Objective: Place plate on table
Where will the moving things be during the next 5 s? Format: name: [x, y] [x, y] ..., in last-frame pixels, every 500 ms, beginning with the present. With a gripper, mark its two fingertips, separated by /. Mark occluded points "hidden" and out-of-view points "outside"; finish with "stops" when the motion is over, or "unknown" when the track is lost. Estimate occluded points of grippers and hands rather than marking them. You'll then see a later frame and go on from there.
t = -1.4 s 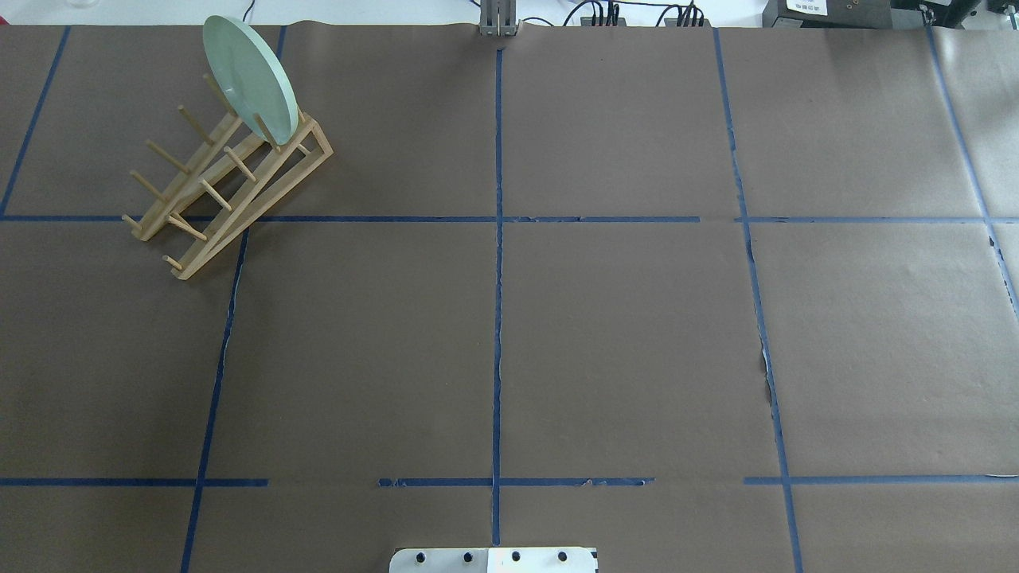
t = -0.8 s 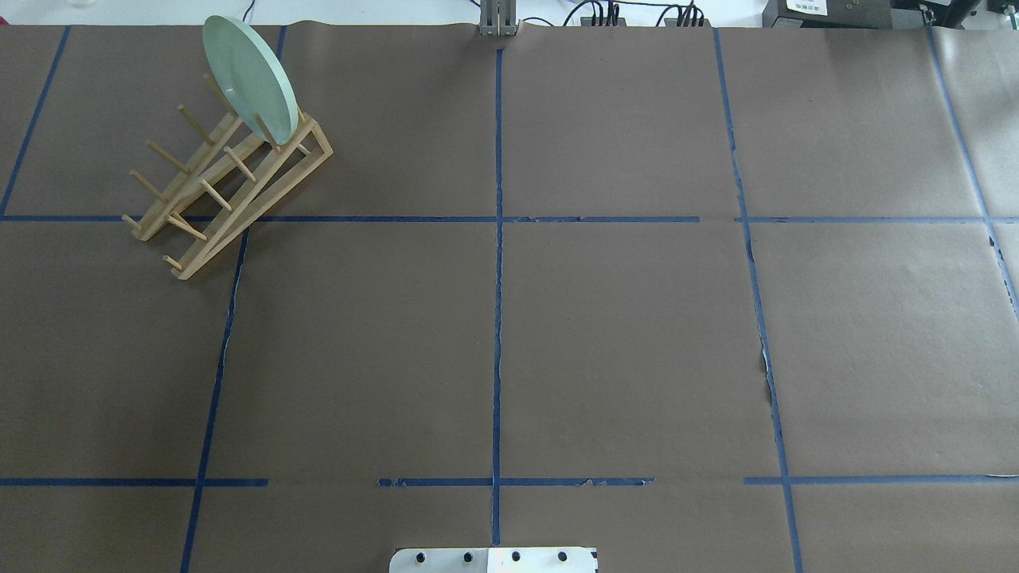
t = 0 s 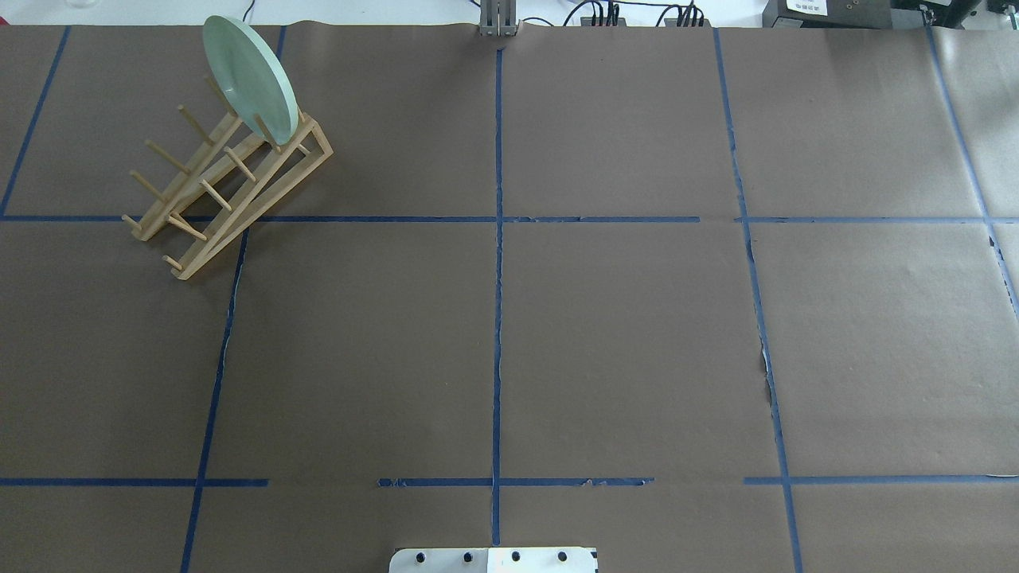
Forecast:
pale green plate: [250, 80] [250, 80] [250, 80] [250, 80] [250, 80] [250, 80] [250, 80] [250, 80] [242, 57] [239, 19] [266, 46]
robot's left gripper: outside [8, 40]/[61, 43] [168, 55]/[211, 19] [213, 67]/[235, 18] [226, 68]/[240, 26] [235, 62]/[245, 25] [238, 52]/[246, 18] [241, 41]/[245, 27] [230, 4]/[230, 2] outside outside

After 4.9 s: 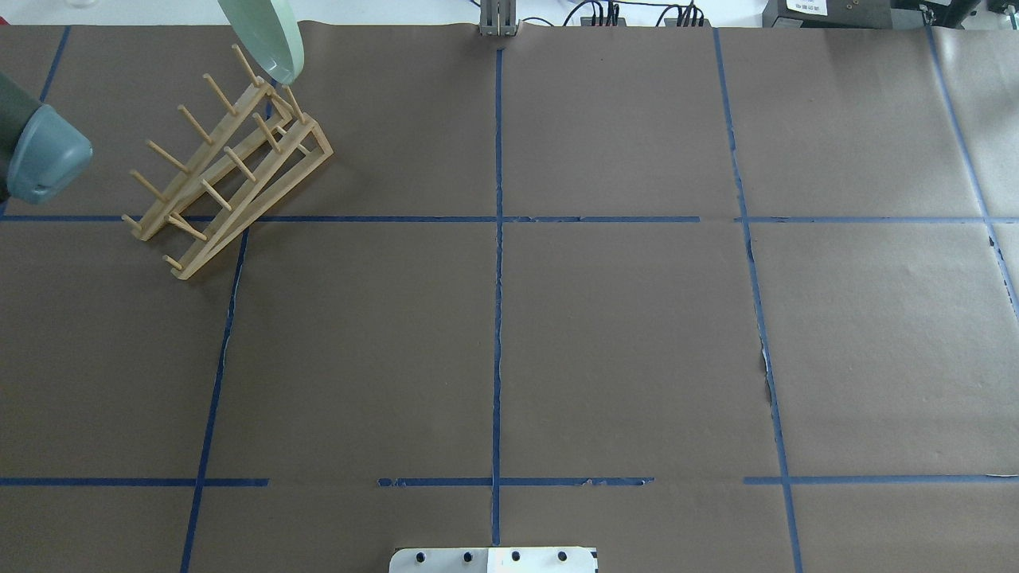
pale green plate: [258, 11] [287, 141] [315, 259] [331, 285] [347, 311] [352, 320] stops
robot's left gripper: outside [338, 83]/[339, 82] [361, 220]/[363, 220] [368, 285]/[389, 277] [324, 239]/[392, 228] [73, 86]/[149, 103] outside outside outside outside outside

